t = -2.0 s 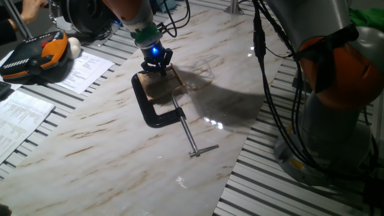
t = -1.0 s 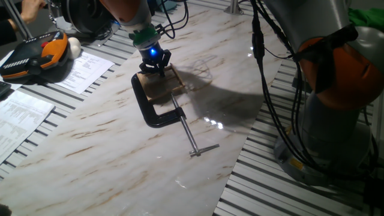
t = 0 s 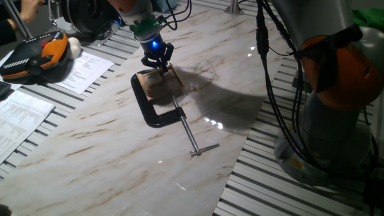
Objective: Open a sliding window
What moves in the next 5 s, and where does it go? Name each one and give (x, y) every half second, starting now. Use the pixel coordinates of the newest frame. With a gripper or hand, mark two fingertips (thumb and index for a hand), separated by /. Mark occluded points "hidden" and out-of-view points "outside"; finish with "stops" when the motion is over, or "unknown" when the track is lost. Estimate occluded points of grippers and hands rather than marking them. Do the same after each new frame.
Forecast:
gripper: (164, 69)/(164, 69) (166, 74)/(166, 74) (166, 79)/(166, 79) (166, 81)/(166, 81) stops

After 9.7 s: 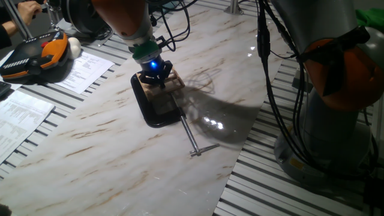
gripper: (162, 85)/(162, 85) (161, 85)/(161, 85) (160, 85)/(160, 85) (162, 82)/(162, 82) (172, 79)/(172, 79) (174, 79)/(174, 79) (174, 80)/(174, 80) (174, 81)/(174, 81) (173, 82)/(173, 82) (171, 82)/(171, 82) (169, 83)/(169, 83)

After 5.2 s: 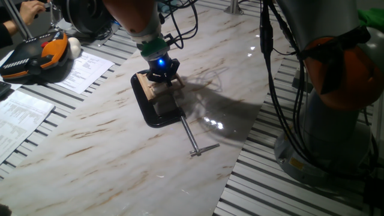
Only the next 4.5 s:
human hand: (43, 9)/(47, 5) (43, 9)/(46, 5) (43, 9)/(46, 6) (42, 10)/(45, 6) (39, 9)/(42, 5) (35, 8)/(38, 4) (23, 10)/(26, 3) outside outside outside
gripper: (168, 83)/(168, 83) (167, 84)/(167, 84) (167, 85)/(167, 85) (166, 85)/(166, 85) (167, 84)/(167, 84) (164, 77)/(164, 77) (159, 71)/(159, 71) (153, 62)/(153, 62) (152, 58)/(152, 58) (152, 56)/(152, 56)

